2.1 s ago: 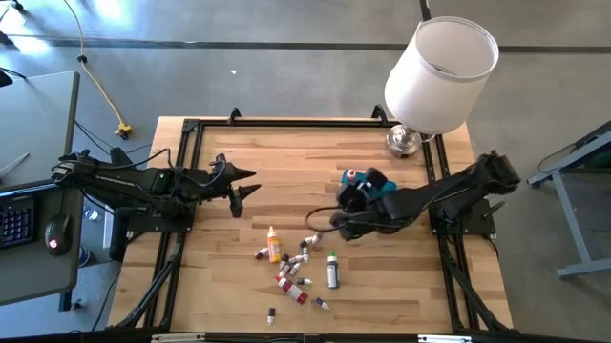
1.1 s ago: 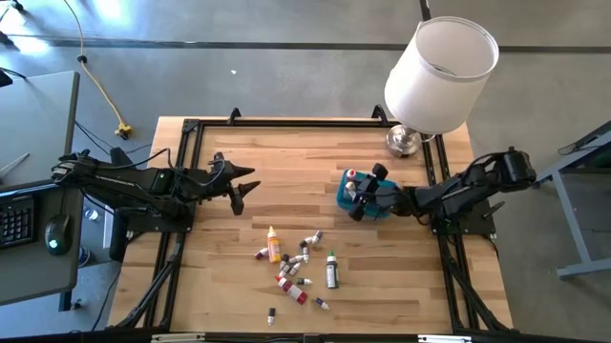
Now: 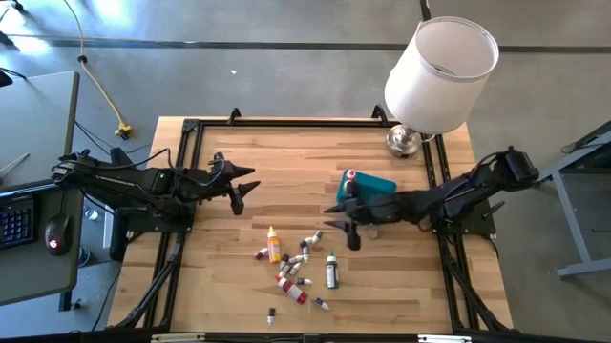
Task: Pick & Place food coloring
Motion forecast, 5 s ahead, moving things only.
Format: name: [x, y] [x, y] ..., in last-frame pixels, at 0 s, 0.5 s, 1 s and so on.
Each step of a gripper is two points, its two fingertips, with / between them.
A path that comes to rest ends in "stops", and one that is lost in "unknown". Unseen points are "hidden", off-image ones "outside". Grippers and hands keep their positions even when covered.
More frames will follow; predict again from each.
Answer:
large green food coloring bottle: [332, 272] [332, 272] [332, 272] [332, 272] [336, 273] [341, 275] [347, 276] [339, 256] [345, 194] [348, 189] [348, 188]
robot's right gripper: [324, 223]/[325, 213] [331, 250]/[336, 243] [330, 255]/[337, 251] [332, 257]/[339, 253] [330, 262]/[337, 258] [339, 266]/[347, 262] [343, 269]/[349, 266] [323, 250]/[328, 247] [340, 192]/[345, 187] [344, 183]/[349, 178] [340, 182]/[345, 174]

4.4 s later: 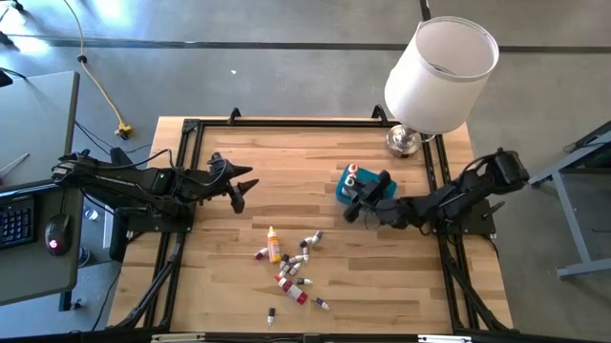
robot's left gripper: [254, 169]/[259, 179] [252, 167]/[259, 177] [252, 167]/[259, 177] [253, 168]/[259, 179] [253, 168]/[259, 179] [253, 168]/[259, 179] [253, 168]/[259, 179] [254, 169]/[260, 180] [251, 205]/[258, 210] [269, 234]/[278, 236] [271, 234]/[280, 235]
robot's right gripper: [344, 183]/[349, 179] [340, 182]/[345, 175] [332, 179]/[338, 168] [353, 187]/[358, 180] [367, 187]/[367, 187] [356, 186]/[356, 186] [351, 183]/[351, 183] [345, 180]/[345, 180] [352, 170]/[352, 170] [359, 167]/[359, 167] [357, 169]/[357, 169]

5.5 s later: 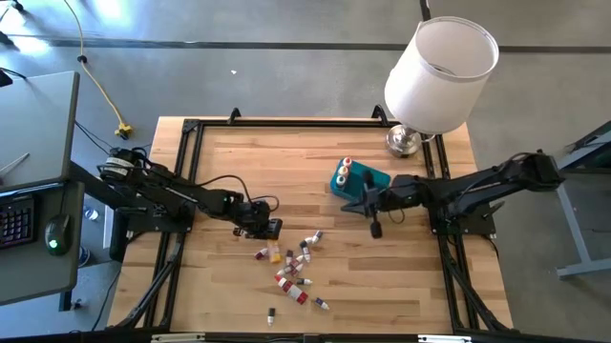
large yellow food coloring bottle: [273, 246] [270, 244] [291, 225] [323, 189] [344, 177] [360, 168] [359, 170] [358, 171] [357, 173] stops
small maroon bottle: [262, 253] [249, 245] [239, 226] [235, 202] [233, 180] [232, 162] [233, 156] [234, 150] stops
robot's left gripper: [269, 239]/[278, 239] [270, 235]/[275, 235] [301, 212]/[304, 214] [345, 180]/[347, 186] [368, 162]/[373, 168] [362, 159]/[368, 164] [360, 154]/[366, 159] [361, 155]/[367, 160] [359, 155]/[367, 161] [361, 154]/[370, 161] [352, 175]/[359, 186]
robot's right gripper: [341, 209]/[341, 209] [336, 217]/[336, 217] [340, 215]/[340, 215] [381, 174]/[381, 174] [385, 171]/[385, 171] [384, 175]/[384, 175] [383, 178]/[383, 178] [383, 178]/[383, 178] [382, 180]/[382, 180] stops

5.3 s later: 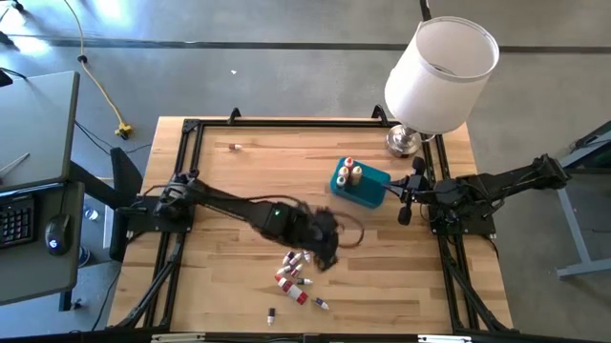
robot's left gripper: [324, 230]/[330, 242] [287, 279]/[300, 282] [286, 283]/[298, 285] [285, 291]/[298, 289] [287, 292]/[299, 289] [281, 275]/[292, 274] [277, 269]/[289, 268] [274, 264]/[289, 263] [271, 258]/[286, 258] [275, 259]/[283, 259] [316, 210]/[325, 213]
robot's right gripper: [381, 184]/[381, 184] [381, 184]/[381, 184] [381, 184]/[381, 184] [381, 185]/[381, 185] [381, 193]/[381, 193] stops

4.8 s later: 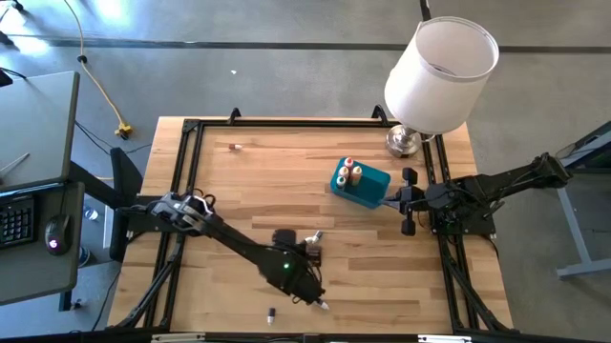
large pink-red food coloring bottle: hidden [335, 191] [344, 180] [359, 182] [366, 197] [362, 210] [361, 211] [361, 209] [361, 201] [361, 194] [360, 187]
robot's left gripper: [291, 241]/[300, 242] [336, 179]/[344, 182] [346, 170]/[354, 173] [362, 170]/[369, 175] [370, 182]/[376, 189] [364, 199]/[369, 205] [363, 199]/[368, 206] [362, 199]/[368, 205] [359, 196]/[365, 204] [348, 191]/[360, 201] [349, 197]/[361, 208]
robot's right gripper: [380, 202]/[380, 202] [383, 186]/[383, 186] [386, 183]/[386, 183] [385, 184]/[385, 184] [384, 186]/[384, 186] [379, 199]/[379, 194] [367, 213]/[367, 201] [359, 208]/[359, 196] [358, 204]/[359, 197] [364, 184]/[367, 177] [362, 183]/[365, 178]

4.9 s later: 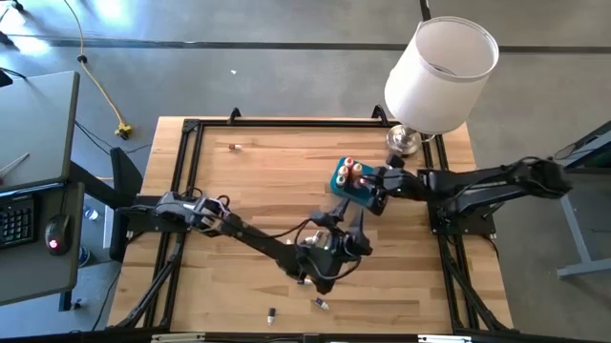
large pink-red food coloring bottle: [361, 188] [357, 186] [356, 184] [358, 181] [361, 179] [364, 176] [365, 175] stops
robot's left gripper: [348, 197]/[361, 208] [349, 197]/[361, 207] [349, 196]/[361, 207] [349, 196]/[361, 207] [349, 196]/[361, 207] [349, 196]/[361, 207] [349, 196]/[362, 207] [340, 189]/[355, 201] [300, 126]/[320, 140] [240, 136]/[256, 144] [244, 135]/[255, 143]
robot's right gripper: [363, 183]/[366, 177] [356, 182]/[359, 175] [355, 180]/[357, 174] [359, 181]/[362, 172] [361, 176]/[365, 167] [366, 170]/[369, 163] [365, 170]/[370, 160] [372, 175]/[377, 165] [370, 194]/[372, 183] [370, 205]/[370, 193] [368, 199]/[370, 187]

